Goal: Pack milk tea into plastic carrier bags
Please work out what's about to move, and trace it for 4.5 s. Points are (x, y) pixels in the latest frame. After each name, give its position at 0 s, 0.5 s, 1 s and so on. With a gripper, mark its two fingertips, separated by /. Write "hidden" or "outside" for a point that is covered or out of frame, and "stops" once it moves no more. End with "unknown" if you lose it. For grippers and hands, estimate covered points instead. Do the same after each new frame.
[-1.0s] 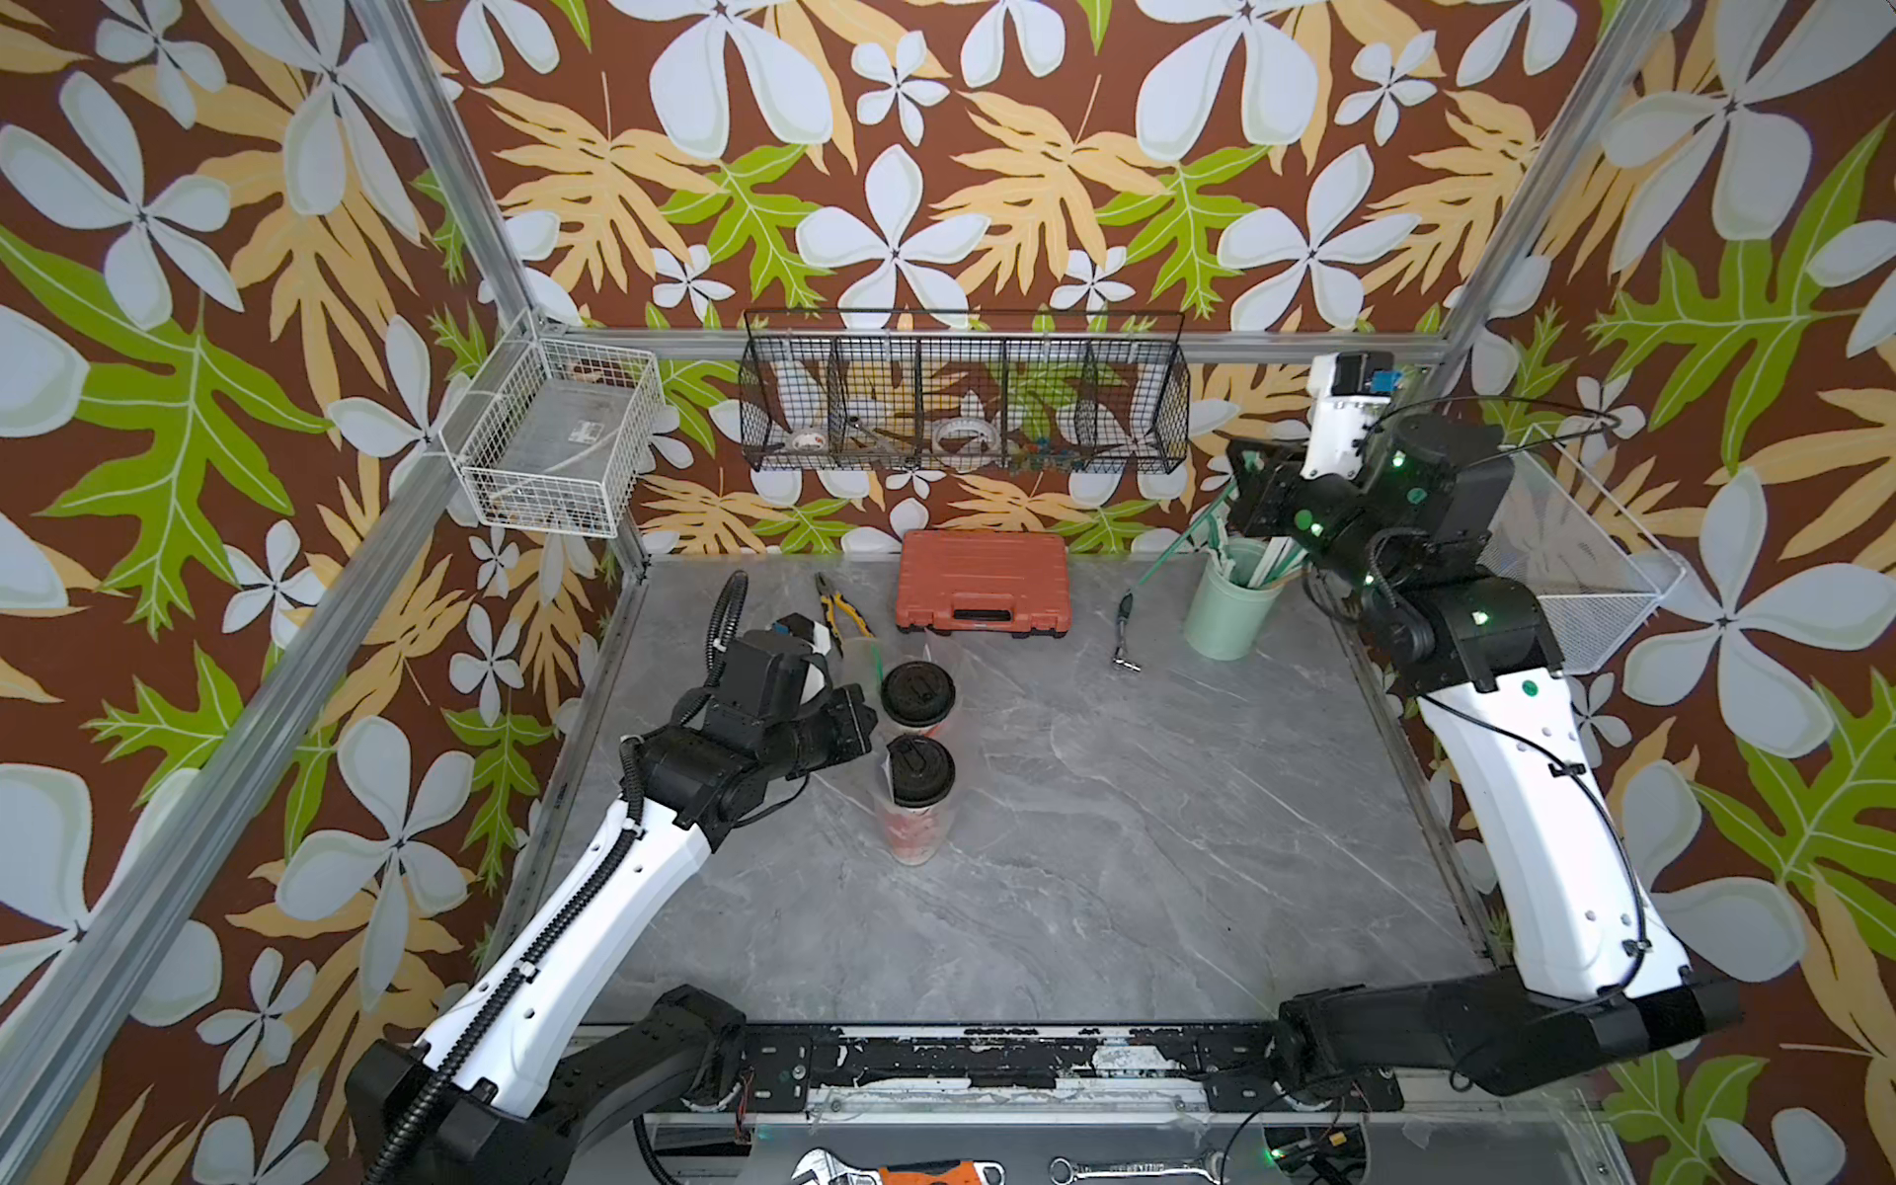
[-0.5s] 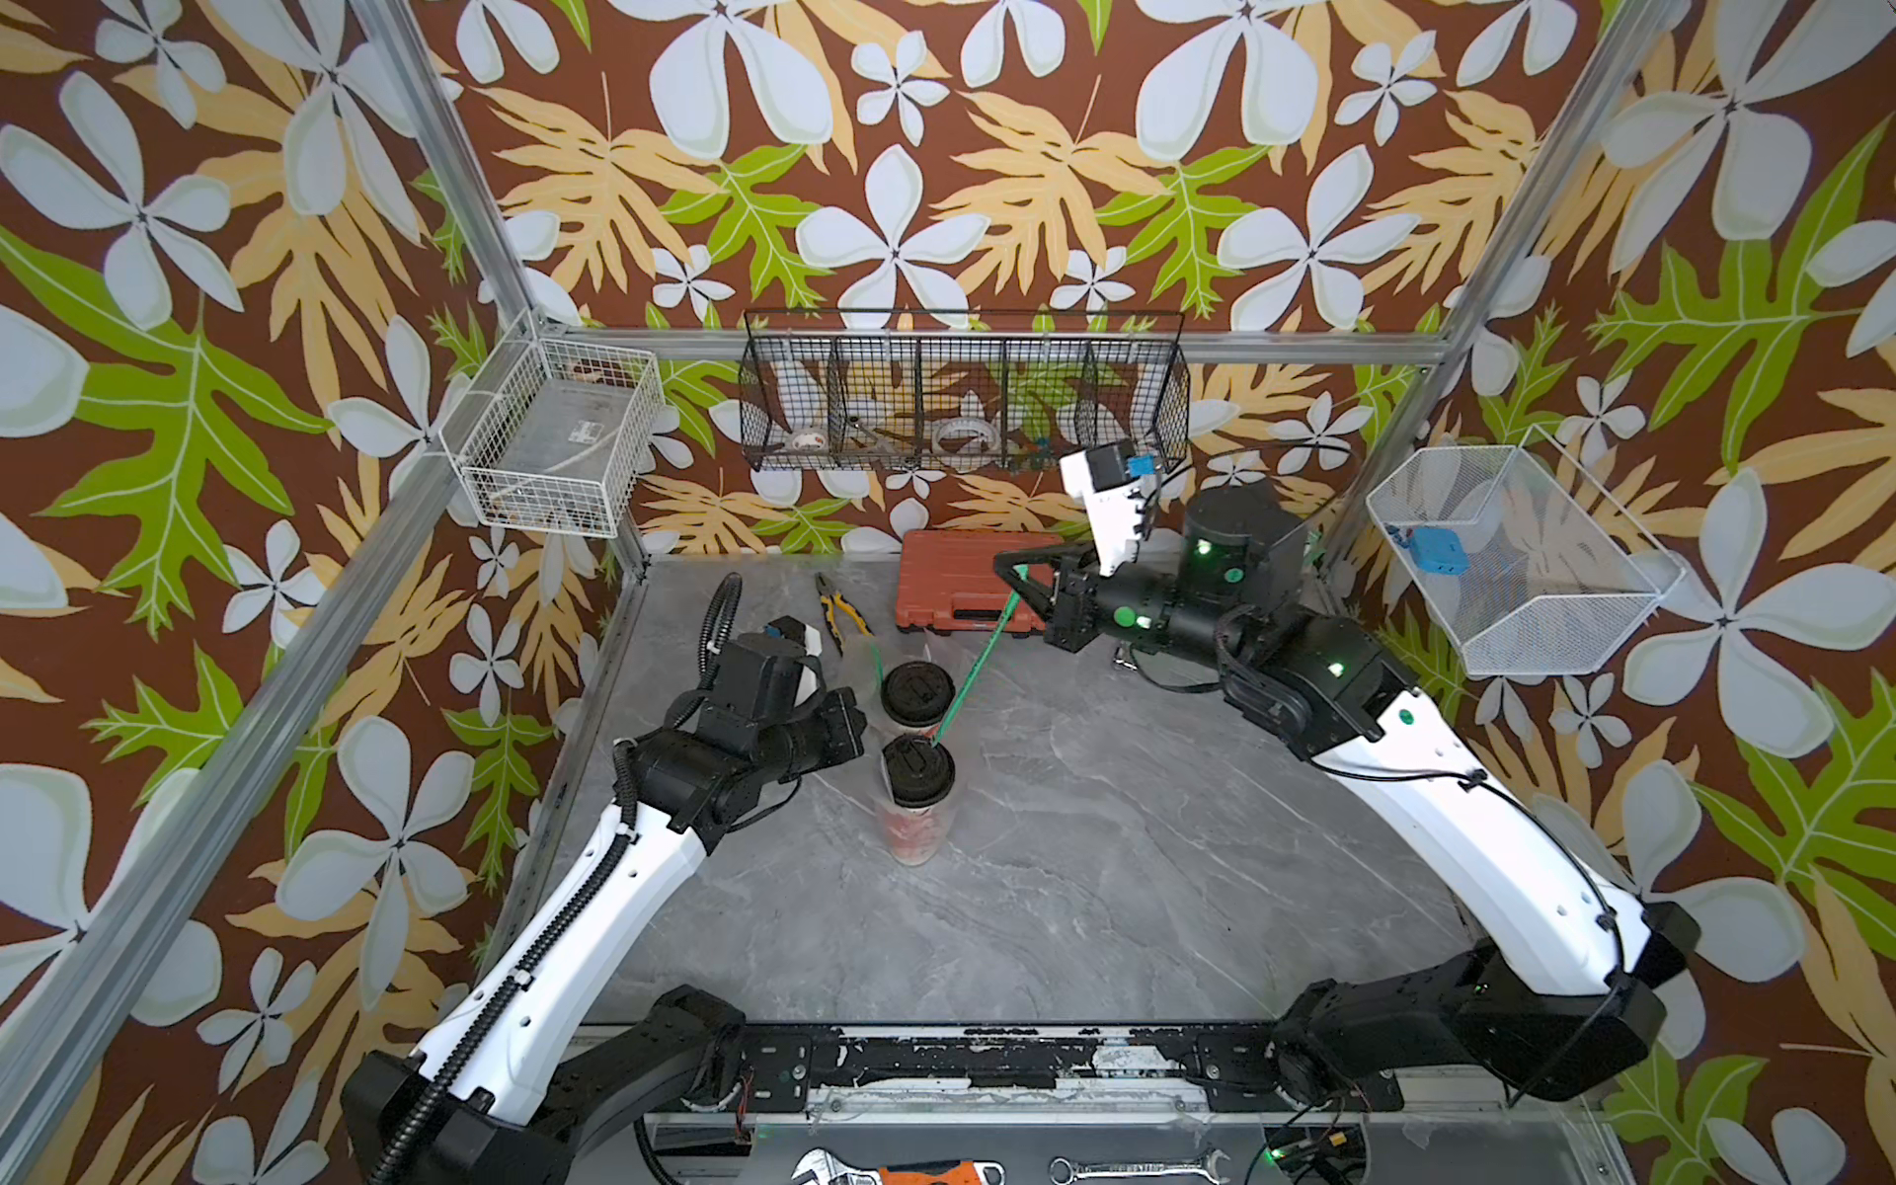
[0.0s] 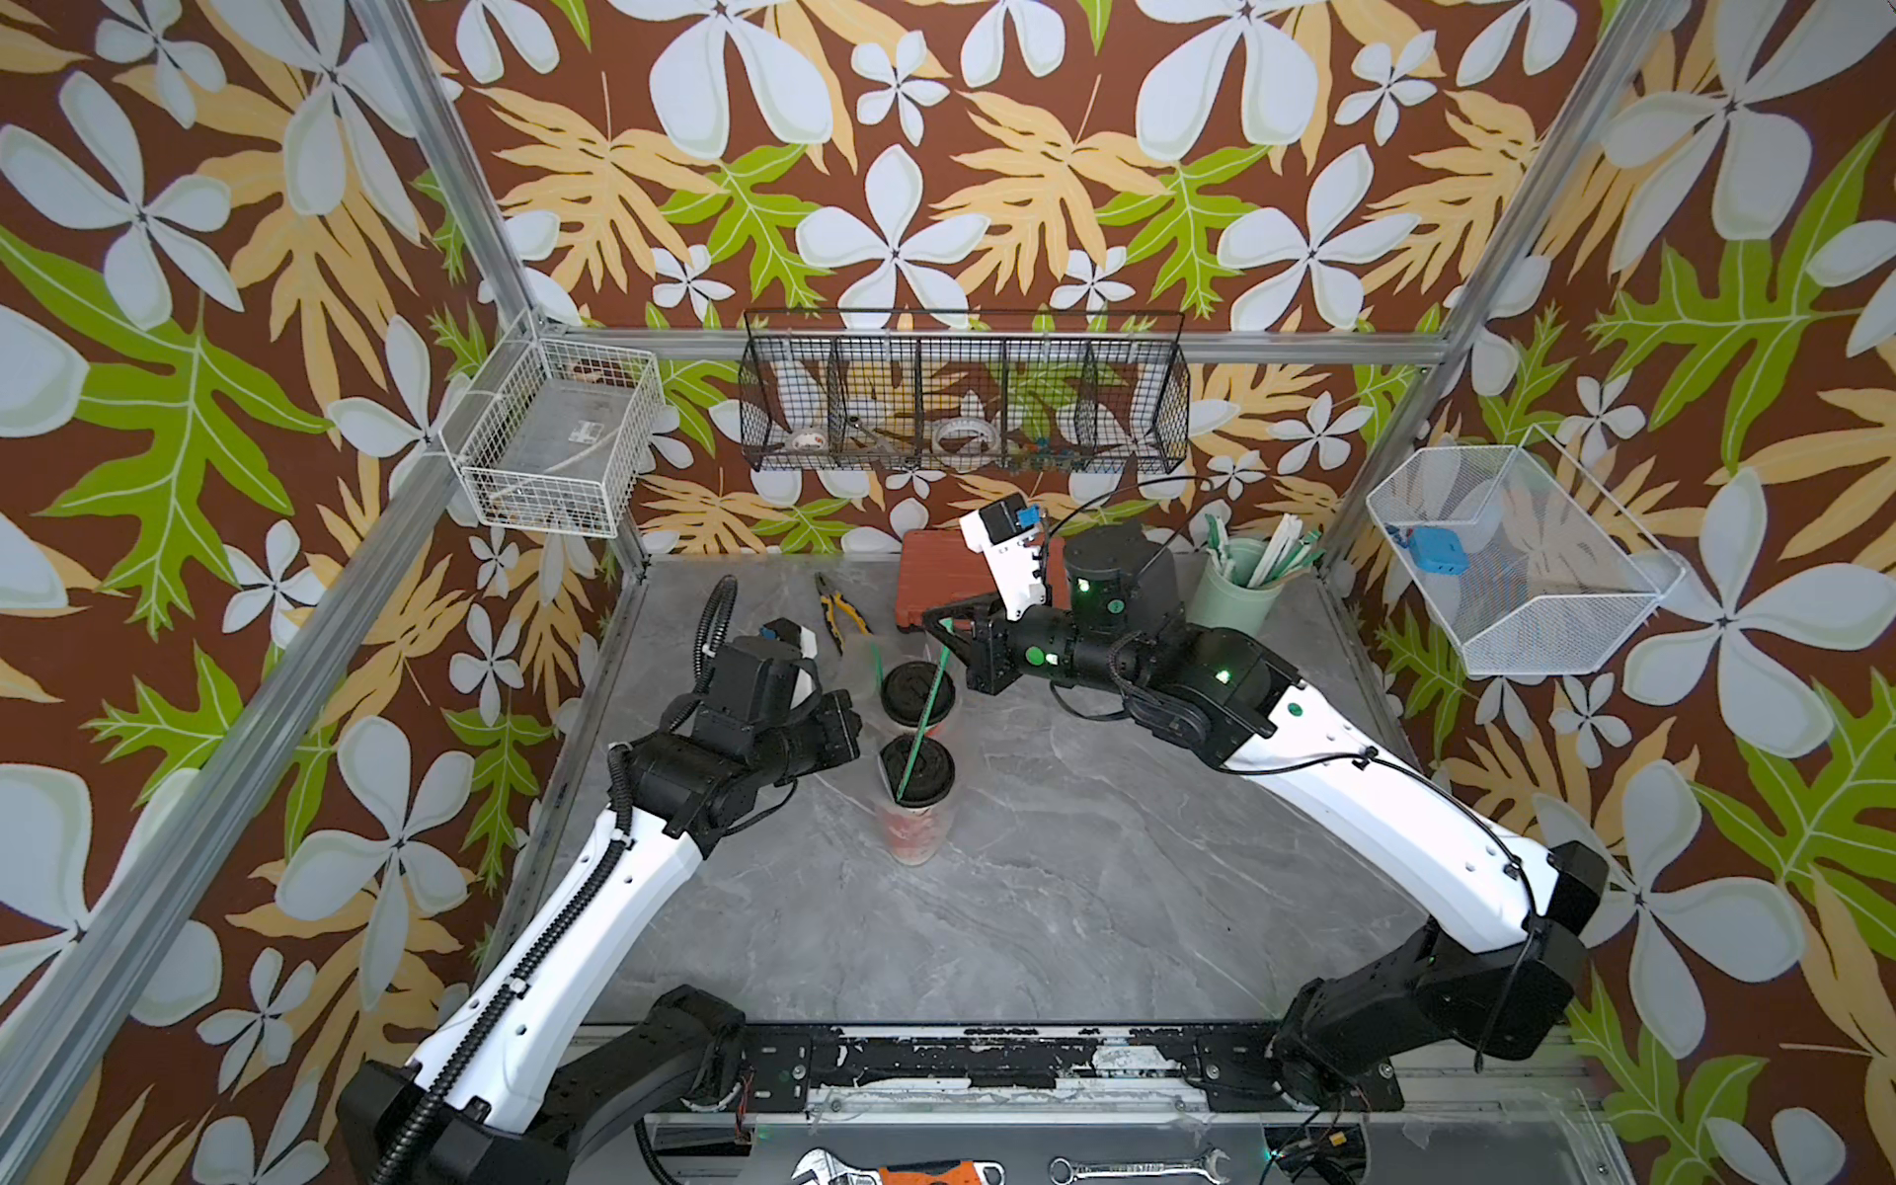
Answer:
green straw: (924, 714) (905, 720) (886, 726) (879, 753) (895, 818) stops
robot's left gripper: (858, 722)/(859, 722) (860, 724)/(860, 724) (861, 728)/(861, 728) (861, 724)/(861, 724) (844, 734)/(844, 733) (842, 732)/(843, 732) (824, 711)/(848, 703) (705, 695)/(787, 666) (669, 761)/(744, 730) (688, 744)/(762, 722)
robot's right gripper: (922, 622)/(924, 621) (896, 654)/(897, 653) (865, 647)/(866, 645) (848, 687)/(849, 685) (858, 790)/(859, 788) (854, 764)/(864, 725) (1023, 644)/(1054, 621) (1223, 686)/(1305, 698) (1261, 742)/(1340, 762) (1230, 728)/(1306, 739)

